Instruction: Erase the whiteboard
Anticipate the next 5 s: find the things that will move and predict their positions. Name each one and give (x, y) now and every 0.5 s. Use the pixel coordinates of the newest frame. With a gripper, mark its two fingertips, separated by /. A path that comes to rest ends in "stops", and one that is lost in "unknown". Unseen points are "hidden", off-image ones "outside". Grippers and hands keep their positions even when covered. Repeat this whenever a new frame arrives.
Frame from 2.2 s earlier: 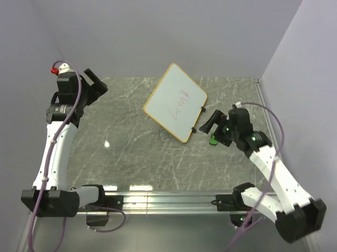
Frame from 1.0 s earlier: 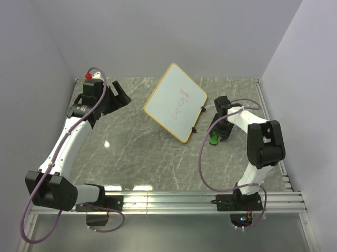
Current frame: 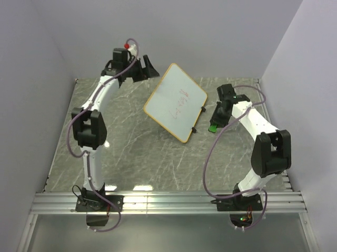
green eraser: (214, 126) (209, 117) (187, 86) (179, 94) (170, 111) (176, 103) (180, 101) (167, 113) (177, 106) (184, 100) (177, 113)
robot's left gripper: (148, 78)/(159, 74) (167, 91)/(168, 91) (167, 93)/(167, 92) (167, 93)/(167, 93) stops
robot's right gripper: (213, 125)/(217, 127) (207, 116)/(211, 118) (183, 80)/(185, 83) (179, 91)/(182, 94) (165, 113)/(168, 115) (174, 98)/(177, 101) (185, 98)/(188, 101) (164, 121)/(167, 124) (176, 100)/(179, 103) (185, 93)/(187, 96) (172, 116)/(174, 119)

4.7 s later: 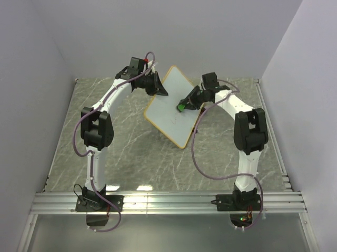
green eraser: (182, 106) (174, 118) (187, 95) (186, 109) (178, 114) (189, 98) (179, 116) (174, 123) (166, 125) (172, 142) (177, 144)
robot's right gripper: (180, 104)/(182, 107) (171, 116)/(174, 119) (185, 94)/(187, 97) (185, 107)/(187, 110) (175, 113)/(178, 116) (187, 96)/(189, 100) (181, 111)/(183, 114) (172, 122)/(175, 124) (161, 124)/(165, 126) (170, 140)/(174, 142) (177, 147)/(181, 148)

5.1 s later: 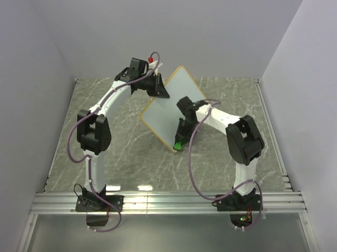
green eraser: (178, 144) (166, 115) (180, 141) (188, 123) (193, 114) (194, 112) (194, 112) (197, 115) (214, 126) (219, 145) (219, 146)
robot's left gripper: (169, 97)/(169, 97) (167, 98)/(167, 97) (167, 98)/(168, 97) (167, 98)/(168, 98) (170, 95)/(171, 94) (171, 94)/(172, 93) (171, 94)/(171, 93) (169, 94)/(170, 94) (166, 95)/(169, 94) (162, 96)/(170, 93) (123, 76)/(138, 70)
robot's right gripper: (176, 142)/(180, 144) (163, 113)/(167, 115) (178, 140)/(181, 142) (187, 107)/(201, 116) (213, 130)/(227, 139) (200, 116)/(212, 124) (192, 106)/(200, 112) (193, 110)/(196, 112) (214, 122)/(217, 124) (212, 138)/(227, 147) (216, 111)/(231, 121)

